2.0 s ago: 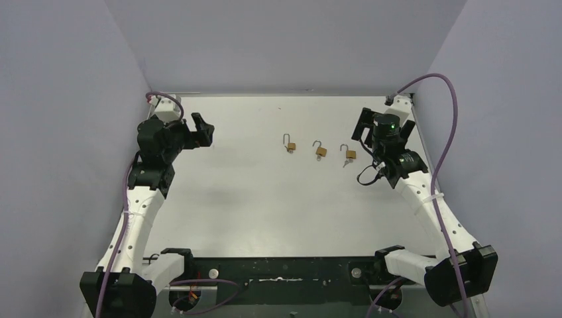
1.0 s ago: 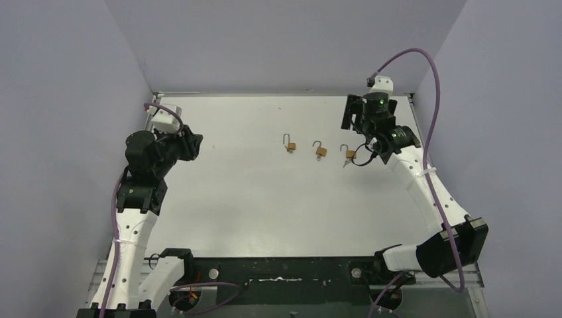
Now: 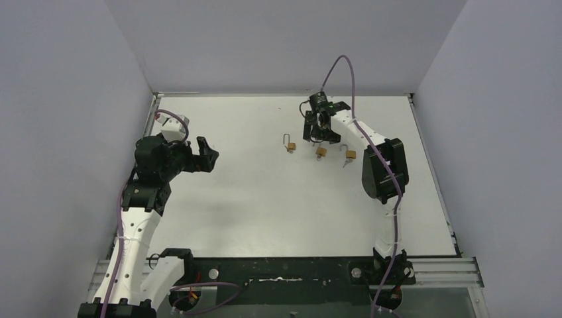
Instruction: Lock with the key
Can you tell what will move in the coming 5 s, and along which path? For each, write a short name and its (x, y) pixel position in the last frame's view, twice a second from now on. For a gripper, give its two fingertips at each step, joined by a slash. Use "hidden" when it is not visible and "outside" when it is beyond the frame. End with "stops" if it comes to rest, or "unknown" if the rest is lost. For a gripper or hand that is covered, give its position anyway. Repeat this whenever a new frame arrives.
brass padlock with key: (320, 150) (320, 150) (320, 150) (318, 147) (310, 142) (298, 149) (288, 158) (286, 159) (283, 156) (274, 142) (265, 127)
robot's left gripper: (193, 149)/(217, 153) (194, 151)/(218, 154) (194, 151)/(218, 155) (194, 151)/(219, 155) (220, 147)/(238, 152) (263, 149)/(275, 153) (269, 148)/(279, 149) (273, 155)/(279, 155) (278, 155)/(279, 155) (279, 154)/(279, 154) (259, 123)/(259, 123)
robot's right gripper: (311, 140)/(329, 142) (316, 154)/(329, 156) (317, 151)/(329, 154) (319, 151)/(327, 152) (311, 152)/(319, 151) (293, 156)/(299, 153) (287, 163)/(293, 160) (287, 164)/(293, 161) (285, 166)/(291, 162) (281, 167)/(297, 157) (288, 132)/(303, 119)

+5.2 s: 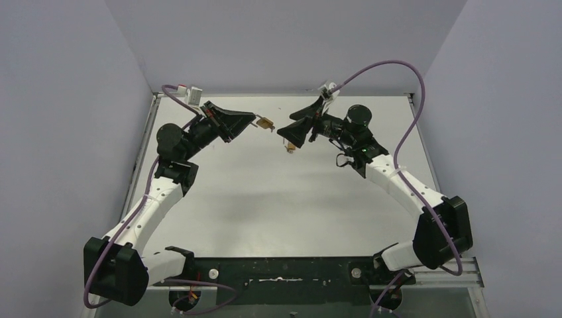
brass padlock with key: (263, 123) (260, 112) (257, 107) (256, 105) (255, 105) (254, 104) (258, 105) (269, 109) (266, 121) stops
robot's left gripper: (255, 114)/(255, 114) (247, 100)/(247, 100) (246, 99)/(246, 99) (245, 98)/(245, 98) (245, 98)/(245, 98) (243, 97)/(243, 97) (229, 96)/(238, 105) (238, 101)/(241, 108) (253, 118)/(254, 120) (256, 120)/(257, 122) (257, 121)/(258, 123)
robot's right gripper: (278, 130)/(289, 116) (266, 127)/(271, 107) (263, 120)/(268, 98) (256, 117)/(260, 101) (254, 111)/(255, 104) (254, 109)/(254, 107) (267, 95)/(267, 94) (272, 111)/(272, 110) (268, 125)/(268, 124) stops

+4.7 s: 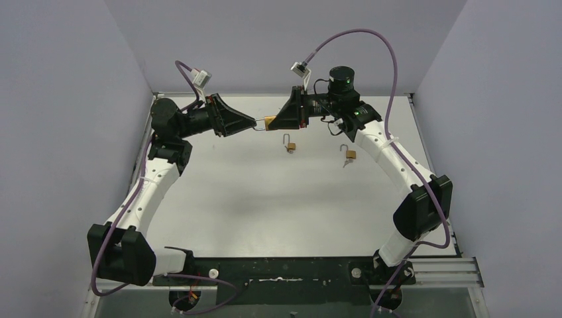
brass padlock with key: (266, 123) (266, 123) (266, 122) (264, 119) (264, 113) (259, 112) (256, 110) (257, 110) stops
robot's left gripper: (256, 120)/(257, 122) (258, 124)/(259, 125) (258, 124)/(258, 124) (258, 122)/(258, 122) (260, 117)/(260, 117) (275, 128)/(275, 128) (271, 126)/(271, 126) (261, 127)/(261, 127) (255, 117)/(255, 118) stops
robot's right gripper: (269, 126)/(269, 125) (268, 125)/(269, 124) (269, 125)/(269, 124) (265, 123)/(266, 122) (264, 118)/(264, 117) (249, 113)/(249, 112) (245, 110)/(246, 109) (253, 110)/(254, 109) (259, 112)/(260, 111) (259, 111)/(260, 110) (264, 110)/(267, 106)

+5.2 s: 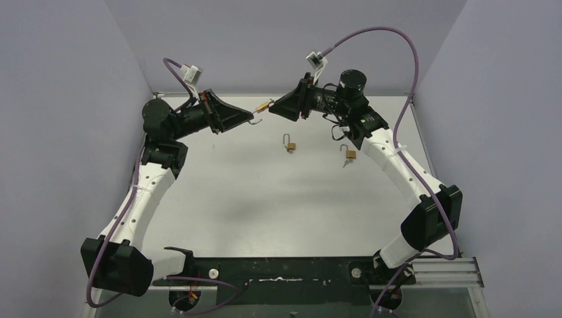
robot's left gripper: (254, 114)/(254, 114) (252, 115)/(252, 115) (249, 113)/(249, 113) (248, 111)/(248, 111) (247, 109)/(247, 109) (246, 109)/(246, 109) (246, 108)/(246, 108) (241, 105)/(242, 108) (241, 96)/(239, 98) (252, 101)/(249, 102) (255, 106)/(251, 108)
robot's right gripper: (269, 108)/(273, 103) (281, 102)/(280, 91) (279, 105)/(273, 91) (259, 111)/(257, 102) (259, 109)/(258, 104) (260, 110)/(258, 101) (259, 106)/(259, 105) (268, 99)/(268, 98) stops

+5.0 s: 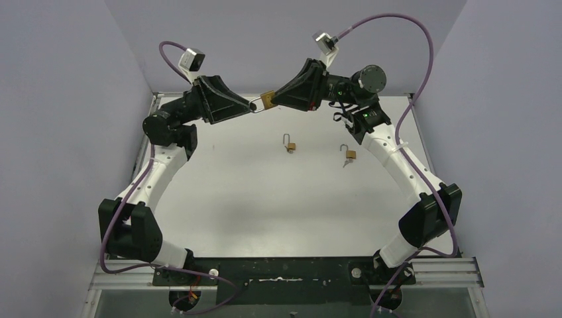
brass padlock with key: (264, 101) (264, 102) (264, 103) (263, 106) (263, 106) (264, 106) (263, 105) (260, 102) (256, 102) (250, 102) (245, 102)
robot's right gripper: (272, 98)/(271, 97) (272, 99)/(272, 98) (270, 101)/(270, 100) (269, 103)/(269, 102) (269, 103)/(269, 103) (269, 103)/(269, 103) (269, 102)/(269, 102) (264, 98)/(264, 98) (254, 96)/(254, 95) (249, 98)/(250, 97) (243, 101)/(244, 100)

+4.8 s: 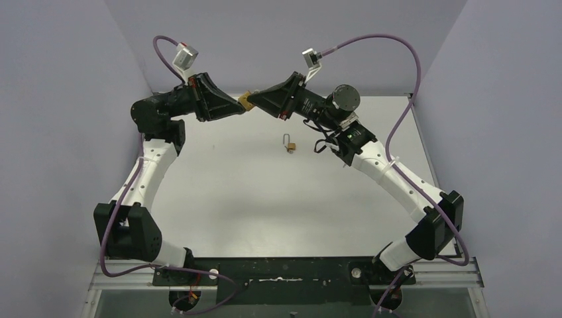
brass padlock with key: (246, 103) (244, 101) (244, 95) (246, 86) (247, 85) (248, 91) (249, 94) (248, 94) (247, 93) (247, 96) (264, 69)
robot's left gripper: (247, 107)/(247, 107) (244, 106)/(244, 106) (244, 100)/(244, 100) (244, 94)/(244, 94) (244, 93)/(244, 93) (244, 101)/(244, 101) (244, 102)/(244, 102) (244, 102)/(244, 102) (245, 102)/(245, 102) (245, 101)/(244, 103) (251, 93)/(244, 104)
robot's right gripper: (245, 101)/(246, 101) (244, 99)/(244, 99) (239, 105)/(241, 103) (236, 137)/(241, 131) (264, 128)/(271, 113) (262, 101)/(264, 80) (253, 101)/(248, 81) (251, 99)/(246, 84) (246, 98)/(243, 90) (244, 96)/(243, 94) (261, 68)/(259, 67)

